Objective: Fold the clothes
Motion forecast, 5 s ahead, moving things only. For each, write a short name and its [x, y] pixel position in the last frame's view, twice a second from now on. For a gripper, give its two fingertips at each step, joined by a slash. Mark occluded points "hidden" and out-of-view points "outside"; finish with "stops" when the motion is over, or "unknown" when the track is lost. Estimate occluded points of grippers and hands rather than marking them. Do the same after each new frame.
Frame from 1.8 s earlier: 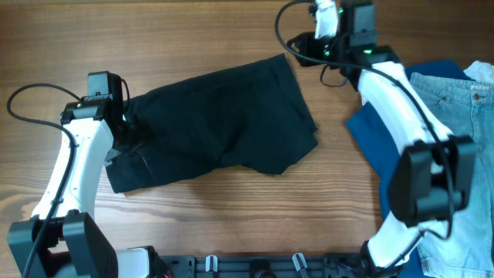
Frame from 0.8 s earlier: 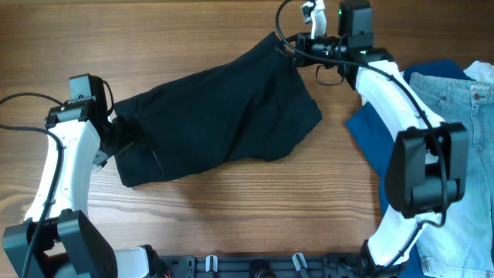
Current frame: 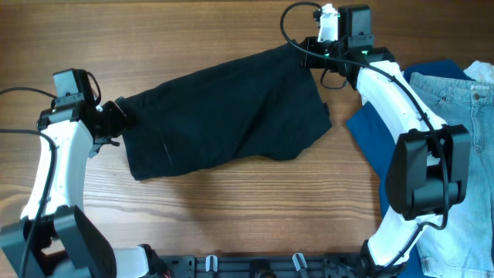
robot's left gripper: [102, 140]/[133, 117] [130, 121]/[135, 118] [123, 93]/[123, 93] [126, 124]/[142, 114] [143, 146]/[144, 145] [110, 116]/[127, 108] [139, 140]/[161, 131] [138, 136]/[161, 126] stops
robot's right gripper: [296, 49]/[296, 49] [296, 50]/[296, 50] [296, 37]/[296, 37] [298, 97]/[315, 100] [319, 134]/[320, 134] [309, 111]/[326, 112] [285, 81]/[294, 81] [307, 50]/[307, 50] [282, 78]/[289, 80] [287, 74]/[296, 77] [290, 43]/[290, 43]

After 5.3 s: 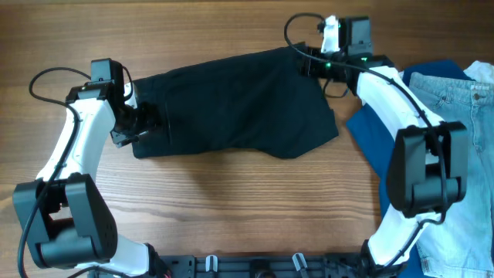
black shorts: [238, 107] [239, 107] [242, 110] [243, 110] [231, 110] [229, 115] [256, 112] [252, 110] [269, 116] stops
robot's left gripper: [137, 137]/[163, 126] [168, 108]/[173, 108] [106, 120]/[135, 106] [139, 129]/[163, 114] [155, 141]/[155, 140] [198, 83]/[199, 83] [230, 104]/[230, 104] [211, 82]/[212, 82] [255, 105]/[280, 102] [219, 110]/[237, 108] [205, 122]/[239, 117]
robot's right gripper: [294, 63]/[310, 65] [306, 129]/[306, 129] [302, 112]/[304, 113] [282, 135]/[284, 135] [285, 137]/[285, 137] [299, 116]/[300, 116] [314, 124]/[315, 124] [303, 130]/[303, 130] [298, 137]/[313, 141] [285, 105]/[285, 105] [297, 134]/[297, 134]

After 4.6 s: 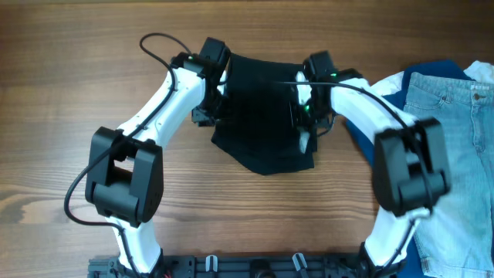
black shorts: [267, 114] [269, 117] [271, 119] [193, 101] [103, 78] [85, 74] [86, 76] [84, 80] [81, 83] stops
robot's left gripper: [216, 124]/[235, 122] [216, 120]/[248, 115] [250, 123]/[251, 123] [130, 55]/[130, 55] [56, 105]/[64, 92] [77, 128]/[95, 111] [101, 113]/[110, 106] [117, 86]/[165, 85] [103, 108]/[158, 107] stops
robot's right gripper: [293, 133]/[293, 133] [297, 134]/[297, 134] [297, 135]/[298, 136] [308, 106]/[309, 106] [308, 104]/[309, 104] [307, 101]/[309, 101] [306, 99]/[308, 99] [307, 63]/[312, 62] [303, 68]/[340, 69] [352, 123]/[399, 113] [334, 148]/[375, 135]

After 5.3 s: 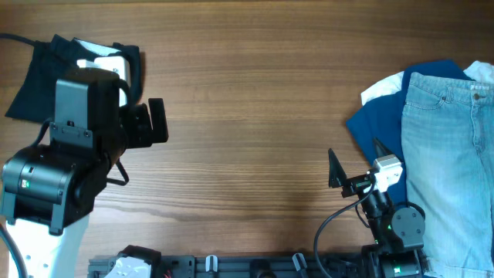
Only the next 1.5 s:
robot's left gripper: [103, 108]/[158, 107] [74, 97]/[128, 88] [119, 144]/[159, 141] [127, 149]/[164, 145]

